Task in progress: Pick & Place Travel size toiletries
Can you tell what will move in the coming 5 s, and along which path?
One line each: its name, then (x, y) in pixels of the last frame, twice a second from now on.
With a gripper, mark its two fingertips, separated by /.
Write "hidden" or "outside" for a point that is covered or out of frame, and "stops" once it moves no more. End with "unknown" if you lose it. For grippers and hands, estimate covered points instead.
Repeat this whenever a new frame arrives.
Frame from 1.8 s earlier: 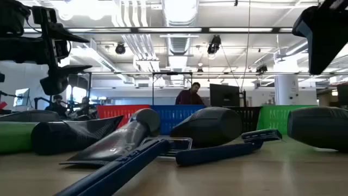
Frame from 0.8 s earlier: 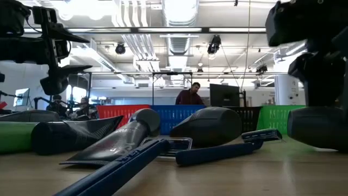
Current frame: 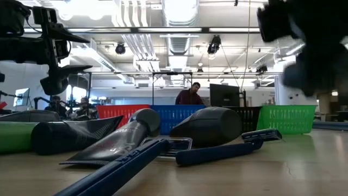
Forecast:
dark gray bottle: (311, 76) (304, 94) (296, 112) (291, 122) stops
dark gray bottle: (207, 127) (207, 127) (207, 127) (207, 127) (207, 127) (207, 127) (215, 96) (278, 54) (284, 98) (286, 118) (286, 118)
blue disposable razor: (229, 148) (229, 148) (229, 148) (229, 148) (229, 148) (229, 148) (245, 148) stops
robot's left gripper: (90, 77)/(91, 54) (90, 77)/(91, 55) (91, 73)/(92, 50) (79, 79)/(81, 59) (70, 83)/(72, 61) (66, 79)/(61, 55) (66, 79)/(58, 56) (68, 79)/(60, 56) (70, 81)/(65, 58) (91, 57)/(72, 36) (76, 58)/(57, 36)
robot's right gripper: (300, 84)/(304, 95) (253, 88)/(268, 95) (244, 81)/(262, 91) (234, 70)/(248, 85) (193, 89)/(219, 104) (185, 146)/(217, 144) (198, 105)/(216, 109) (266, 68)/(281, 67) (274, 103)/(295, 100) (251, 73)/(269, 75) (176, 73)/(207, 88)

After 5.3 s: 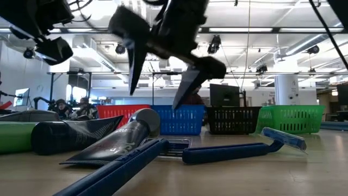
dark gray bottle: (144, 123) (154, 123) (189, 80) (243, 71) (273, 99) (277, 109) stops
dark gray bottle: (28, 121) (28, 121) (28, 121) (28, 121) (28, 121) (28, 121) (30, 121) (34, 121) (37, 121) (41, 121) (68, 92)
navy shave cream tube: (74, 136) (79, 133) (90, 131) (95, 130) stops
robot's left gripper: (57, 61)/(38, 39) (46, 63)/(24, 40) (46, 62)/(25, 39) (49, 61)/(30, 38) (45, 69)/(26, 48) (36, 109)/(19, 96) (44, 126)/(26, 127) (27, 142)/(6, 146) (32, 131)/(17, 133) (30, 136)/(17, 140) (78, 88)/(71, 83)
robot's right gripper: (134, 95)/(173, 108) (140, 141)/(177, 139) (160, 98)/(179, 99) (244, 76)/(259, 74) (262, 102)/(288, 100) (241, 72)/(271, 75) (248, 70)/(277, 71) (248, 70)/(277, 71) (247, 70)/(276, 72) (245, 70)/(274, 73) (186, 31)/(212, 58)

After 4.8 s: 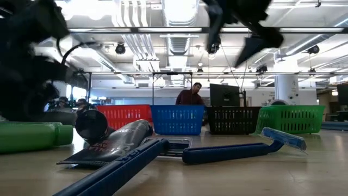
dark gray bottle: (45, 120) (102, 50) (142, 33) (147, 25) (153, 28) (235, 35) (279, 52) (284, 75) (289, 98) (290, 102) (290, 102)
robot's left gripper: (42, 125)/(32, 126) (106, 65)/(99, 60) (142, 51)/(138, 45) (146, 40)/(143, 32) (149, 40)/(144, 33) (123, 57)/(113, 47) (105, 67)/(97, 56) (105, 65)/(96, 53) (105, 65)/(97, 53) (73, 84)/(53, 73) (26, 126)/outside
robot's right gripper: (207, 51)/(233, 67) (160, 4)/(182, 39) (142, 3)/(166, 40) (143, 4)/(165, 38) (147, 10)/(159, 29) (205, 31)/(220, 43) (281, 64)/(298, 64) (281, 95)/(297, 95) (277, 99)/(303, 99) (255, 75)/(283, 78) (250, 64)/(277, 69)

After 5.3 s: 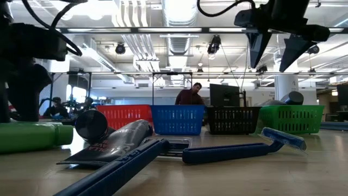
green bottle: hidden hidden (24, 129) (24, 130) (24, 130) (54, 122) (91, 112) (121, 103) hidden hidden hidden
robot's left gripper: (35, 121)/(9, 123) (14, 136)/outside (28, 121)/(13, 124) (31, 126)/(11, 132) (33, 138)/(11, 146) (48, 112)/(41, 111) (116, 93)/(126, 87) (118, 106)/(133, 97) (64, 78)/(50, 54) (29, 129)/(8, 122) (28, 147)/(9, 150)
robot's right gripper: (254, 69)/(280, 72) (261, 78)/(287, 79) (263, 81)/(288, 81) (262, 81)/(287, 82) (262, 81)/(287, 82) (260, 80)/(285, 81) (258, 79)/(284, 80) (258, 78)/(284, 80) (259, 79)/(284, 80) stops

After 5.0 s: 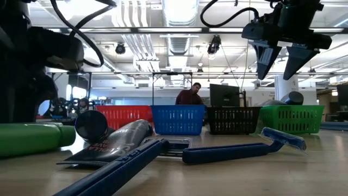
green bottle: (26, 133) (99, 79) hidden hidden hidden hidden hidden hidden hidden hidden hidden
green bottle: (29, 140) (29, 140) (29, 140) (28, 140) (27, 140) (25, 139) (55, 121) (94, 98) (116, 84) hidden hidden
robot's left gripper: (28, 147)/(9, 150) (103, 85)/(112, 78) (123, 104)/(134, 100) (117, 80)/(130, 63) (27, 106)/(46, 90) (38, 141)/(56, 138) (33, 138)/(38, 139) (83, 106)/(91, 104) (127, 100)/(135, 98) (111, 90)/(123, 84) (21, 113)/(15, 115)
robot's right gripper: (261, 79)/(284, 80) (261, 79)/(284, 80) (260, 79)/(285, 80) (261, 80)/(285, 80) (263, 81)/(285, 81) (265, 82)/(287, 81) stops

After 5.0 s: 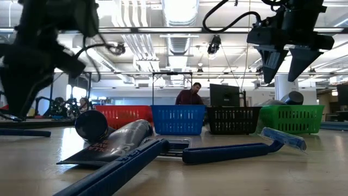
blue disposable razor: (13, 132) (16, 133) (18, 133) (20, 133) (27, 130) (107, 77) (149, 63) (176, 63) (185, 52) (188, 47) (189, 44)
robot's left gripper: (21, 113)/(15, 115) (4, 127)/(0, 126) (13, 118)/(5, 112) (1, 141)/outside (8, 135)/(5, 136) (103, 76)/(105, 74) (167, 80)/(169, 77) (178, 66)/(179, 64) (186, 55)/(187, 52) (189, 49)/(190, 46) (191, 44)/(192, 41)
robot's right gripper: (267, 83)/(289, 82) (267, 83)/(290, 82) (267, 83)/(290, 82) (267, 83)/(290, 82) (267, 84)/(290, 83) (268, 73)/(295, 77) (265, 60)/(293, 68) (243, 46)/(268, 62) (188, 24)/(207, 49) (185, 37)/(197, 52) (188, 43)/(193, 50)

